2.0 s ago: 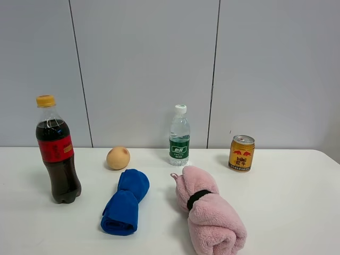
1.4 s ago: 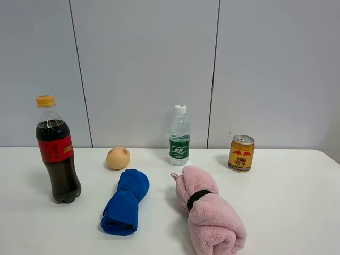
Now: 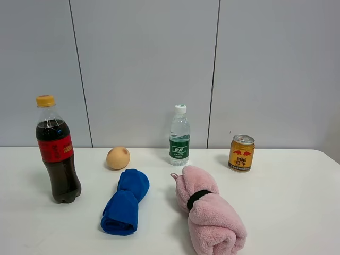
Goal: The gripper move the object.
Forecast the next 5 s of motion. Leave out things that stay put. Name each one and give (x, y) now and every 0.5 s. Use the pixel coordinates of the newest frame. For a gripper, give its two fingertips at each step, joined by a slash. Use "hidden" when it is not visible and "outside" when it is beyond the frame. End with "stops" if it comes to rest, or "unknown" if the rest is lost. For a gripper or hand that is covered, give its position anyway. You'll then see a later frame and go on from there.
rolled blue towel: (125, 202) (125, 202) (125, 202) (125, 202) (125, 202) (125, 202) (125, 202) (125, 202) (125, 202) (125, 202) (126, 195)
black robot gripper: outside outside outside outside (24, 37)/(64, 22) (62, 71)/(103, 63) (99, 104)/(142, 104) (117, 137)/(160, 141) (109, 166)/(151, 170) (108, 187)/(150, 190) (115, 193)/(154, 194)

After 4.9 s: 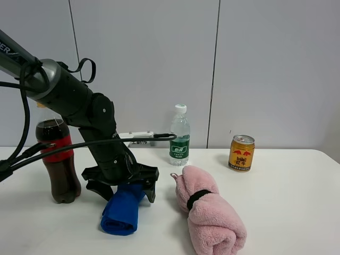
rolled blue towel: (125, 202) (132, 172) (138, 141) (145, 111) (220, 111) (266, 129) (272, 159) (278, 175) (279, 191) (274, 205) (271, 206)
black robot gripper: (112, 200)/(152, 201) (122, 170)/(157, 170) (133, 140)/(162, 139) (143, 110)/(166, 108) (214, 108)/(238, 104) (256, 124)/(280, 119) (258, 154)/(281, 148) (261, 170)/(283, 163) (261, 185)/(283, 177) (258, 192)/(292, 182) (253, 191)/(301, 179)

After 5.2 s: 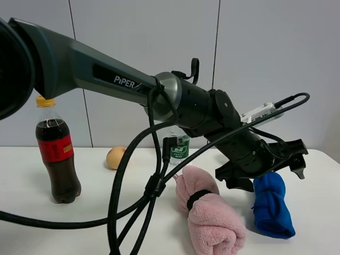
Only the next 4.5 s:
black robot gripper: (252, 191)/(303, 178) (250, 149)/(306, 152) (211, 84)/(259, 92) (135, 40)/(174, 44) (40, 15)/(77, 19) (0, 16)/(9, 15) outside outside outside outside

